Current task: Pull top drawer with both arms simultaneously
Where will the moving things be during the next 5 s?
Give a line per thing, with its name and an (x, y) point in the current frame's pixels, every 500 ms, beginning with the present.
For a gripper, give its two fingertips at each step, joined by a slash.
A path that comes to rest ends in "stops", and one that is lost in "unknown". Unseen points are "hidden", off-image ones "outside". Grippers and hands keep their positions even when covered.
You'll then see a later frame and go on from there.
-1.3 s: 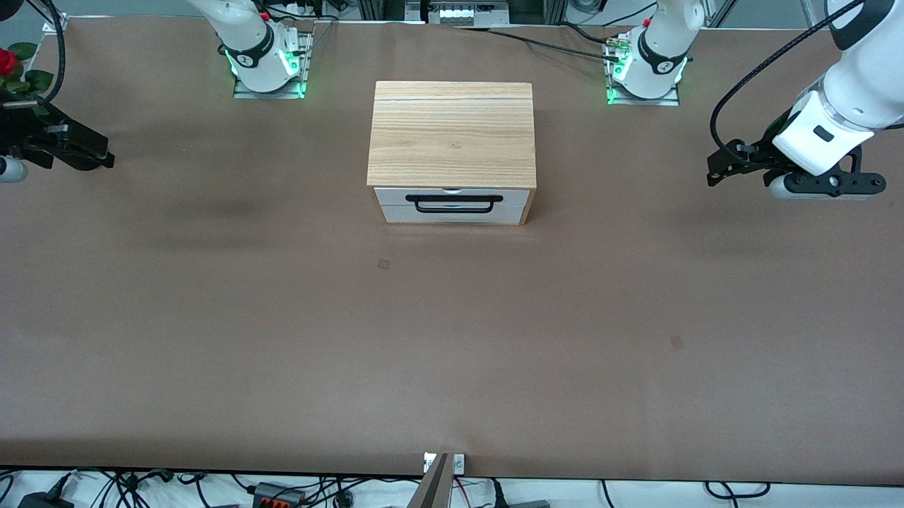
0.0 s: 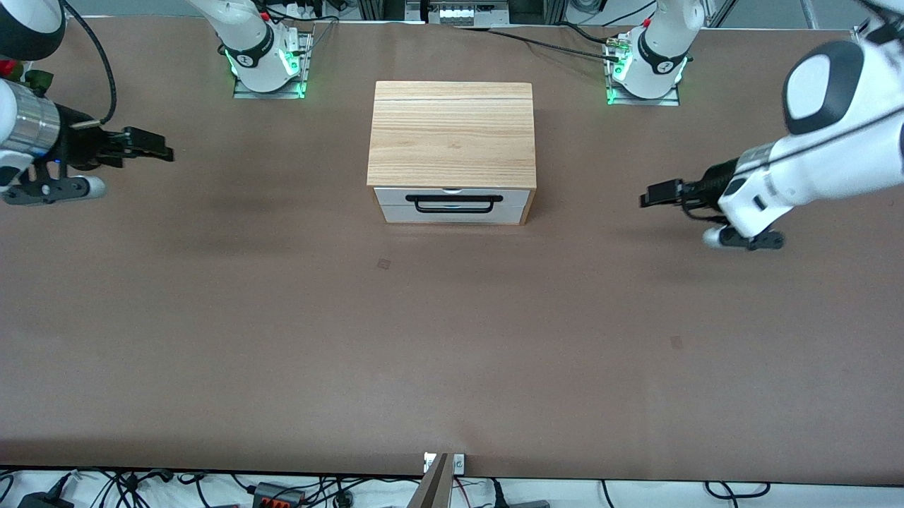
white-fronted wooden top drawer with black handle: (452, 195) (452, 195) (452, 195) (452, 195) (452, 195) (452, 195) (452, 195) (452, 197) (452, 210) (454, 222) (455, 227)
robot's left gripper: (641, 202)/(680, 206) (560, 226)/(585, 228) (522, 230)/(534, 235) (497, 217)/(501, 230) (486, 205)/(486, 220) (475, 199)/(474, 207) (475, 202)/(474, 205) (474, 206)/(473, 209) (475, 230)/(474, 233) (479, 258)/(478, 260) (478, 261)/(478, 264)
robot's right gripper: (127, 163)/(172, 157) (259, 200)/(281, 185) (338, 200)/(346, 180) (404, 214)/(404, 193) (425, 209)/(425, 198) (427, 204)/(427, 201) (427, 204)/(427, 201) (426, 208)/(426, 204) (427, 233)/(427, 229) (431, 262)/(431, 259) (434, 272)/(435, 259)

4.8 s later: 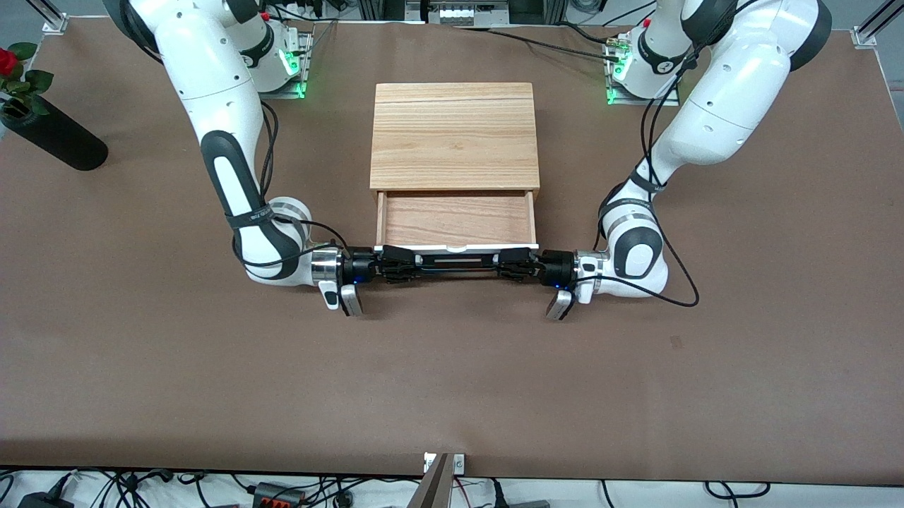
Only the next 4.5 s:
robot's left gripper: (479, 262)/(478, 263) (480, 260)/(479, 268) (494, 263)/(492, 281) (539, 282)/(541, 303) (591, 264)/(602, 288) (663, 234)/(687, 262) (726, 212)/(770, 236) (726, 209)/(781, 208) (717, 199)/(771, 197) (734, 200)/(789, 200)
robot's right gripper: (435, 269)/(436, 261) (423, 274)/(426, 256) (384, 272)/(399, 251) (302, 267)/(334, 242) (211, 247)/(255, 229) (136, 193)/(189, 177) (99, 178)/(155, 170) (81, 167)/(136, 165) (72, 168)/(127, 167) (73, 174)/(128, 173)

